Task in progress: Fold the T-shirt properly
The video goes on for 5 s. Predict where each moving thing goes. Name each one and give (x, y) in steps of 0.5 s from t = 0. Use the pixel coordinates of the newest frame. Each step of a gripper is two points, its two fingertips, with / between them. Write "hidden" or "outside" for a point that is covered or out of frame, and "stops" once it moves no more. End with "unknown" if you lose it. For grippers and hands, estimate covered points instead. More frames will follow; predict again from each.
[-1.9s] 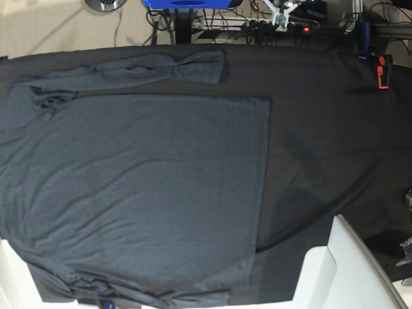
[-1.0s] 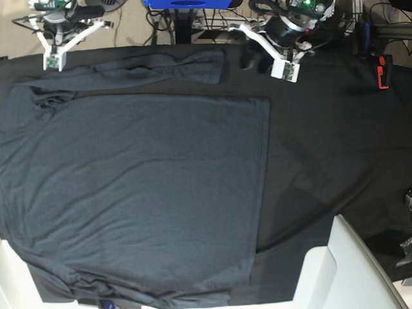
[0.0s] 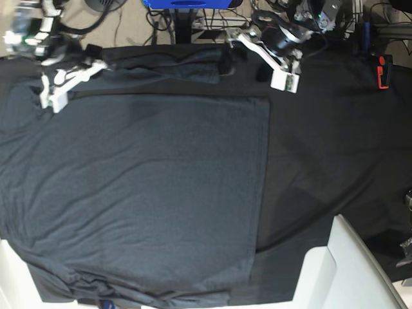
dark blue long-sleeved T-shirt: (130, 179) (130, 179) (130, 179) (130, 179) (130, 179) (130, 179) (130, 180) (130, 181) (129, 188) (129, 191) (129, 192)
robot's left gripper: (258, 81)/(225, 74) (260, 82)/(227, 76) (243, 80)/(210, 72) (221, 80)/(190, 72) (202, 72)/(188, 68) (196, 66)/(195, 66) (194, 69)/(193, 68) (187, 78)/(186, 78) (212, 139)/(211, 138) (213, 158)/(212, 158) (204, 179)/(203, 179)
robot's right gripper: (96, 77)/(89, 75) (91, 114)/(73, 104) (61, 122)/(43, 104) (59, 122)/(41, 103) (11, 113)/(3, 87) (16, 103)/(7, 78) (16, 94)/(14, 87) (18, 96)/(18, 95) (14, 139)/(14, 138) (15, 149)/(15, 148) (14, 152)/(14, 150)

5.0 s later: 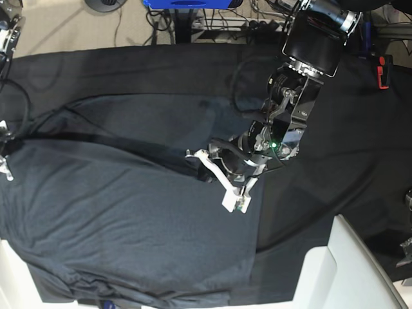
dark blue long-sleeved T-shirt: (129, 192) (129, 192) (129, 192) (129, 192) (129, 192) (129, 192) (129, 192) (129, 192) (129, 190) (132, 182) (134, 174)
robot's left gripper: (204, 179)/(203, 179) (230, 187)/(196, 185) (282, 149)/(260, 150) (278, 111)/(258, 112) (272, 112)/(255, 115) (276, 109)/(245, 115) (286, 98)/(259, 114) (264, 114)/(237, 129) (248, 113)/(247, 113) (254, 120)/(253, 120) (266, 105)/(266, 106)
robot's right gripper: (14, 152)/(14, 150) (12, 173)/(2, 151) outside outside (2, 141)/(2, 129) (5, 134)/(5, 133) (5, 131)/(5, 130) (5, 131)/(5, 130) (3, 121)/(3, 121) (1, 122)/(2, 121) outside

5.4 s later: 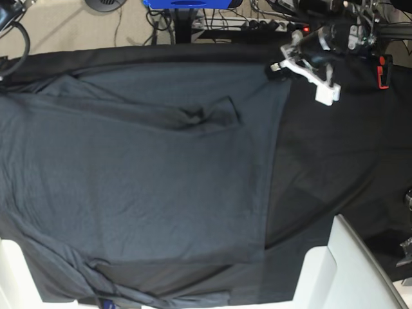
dark blue long-sleeved T-shirt: (136, 168) (138, 160) (139, 157) (138, 164) (137, 172) (136, 177) (136, 179) stops
robot's left gripper: (275, 79)/(275, 79) (285, 68)/(285, 68) (285, 69)/(285, 69) (282, 83)/(282, 83) (271, 105)/(271, 105) (273, 121)/(273, 121) (274, 133)/(274, 134) (270, 135)/(270, 135) (273, 142)/(273, 142) (273, 141)/(273, 142) (306, 142)/(294, 153)
robot's right gripper: outside outside (4, 81)/(4, 80) (2, 100)/(2, 99) outside (2, 138)/(2, 137) (11, 145)/(10, 144) (11, 151)/(10, 150) (11, 151)/(10, 151) (10, 155)/(10, 154) (15, 169)/(1, 145)

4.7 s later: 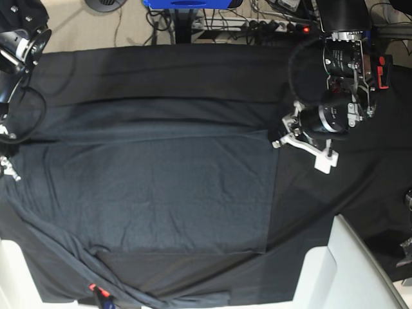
dark blue long-sleeved T-shirt: (136, 181) (136, 181) (136, 181) (136, 181) (136, 181) (136, 181) (136, 181) (137, 179) (141, 171) (144, 162) (147, 153)
robot's left gripper: (276, 143)/(275, 143) (307, 142)/(292, 156) (301, 110)/(283, 116) (320, 94)/(303, 101) (316, 89)/(299, 97) (302, 91)/(286, 100) (279, 114)/(265, 124) (266, 113)/(265, 113) (282, 102)/(281, 103) (287, 95)/(286, 96) (292, 87)/(292, 88)
robot's right gripper: (10, 155)/(10, 154) (9, 186)/outside (2, 134)/outside outside (2, 138)/(2, 120) (13, 129)/(13, 128) (13, 128)/(13, 127) (11, 127)/(11, 127) outside outside (5, 86)/(5, 85)

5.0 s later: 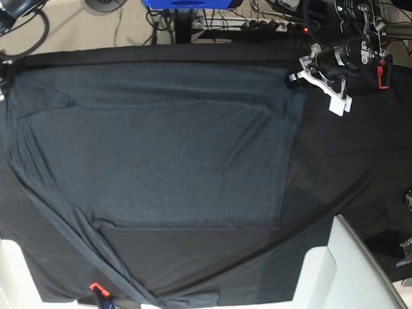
dark blue long-sleeved T-shirt: (147, 153) (152, 142) stops
robot's left gripper: (292, 87)/(292, 88) (296, 76)/(296, 76) (297, 76)/(296, 76) (325, 78)/(298, 86) (362, 93)/(337, 107) (350, 91)/(323, 100) (349, 90)/(323, 99) (351, 117)/(320, 120) (344, 132)/(309, 124) (348, 134)/(313, 126) (347, 133)/(312, 125)
robot's right gripper: (5, 86)/(5, 85) (7, 79)/(6, 78) (8, 80)/(6, 70) (4, 91)/outside outside (16, 174)/(0, 158) (13, 161)/(3, 151) (9, 159)/(8, 158) (7, 156)/(6, 155) (25, 128)/(23, 127) (38, 183)/(18, 173)

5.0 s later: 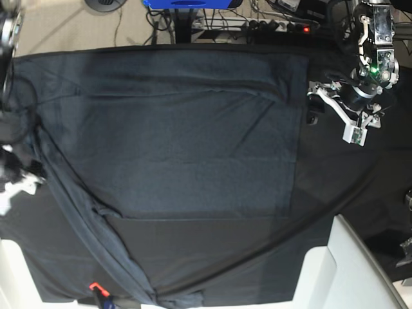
robot's left gripper: (347, 132)/(312, 125) (348, 132)/(313, 124) (347, 133)/(313, 125) (347, 133)/(312, 125) (352, 161)/(318, 156) (319, 184)/(289, 179) (304, 195)/(274, 194) (292, 183)/(282, 182) (297, 176)/(296, 176) (299, 162)/(299, 162) (320, 165)/(294, 158)
robot's right gripper: (41, 183)/(23, 174) (49, 173)/(32, 164) (38, 167)/(37, 166) (33, 183)/(33, 183) (31, 194)/(31, 193) (31, 201)/(31, 201) stops

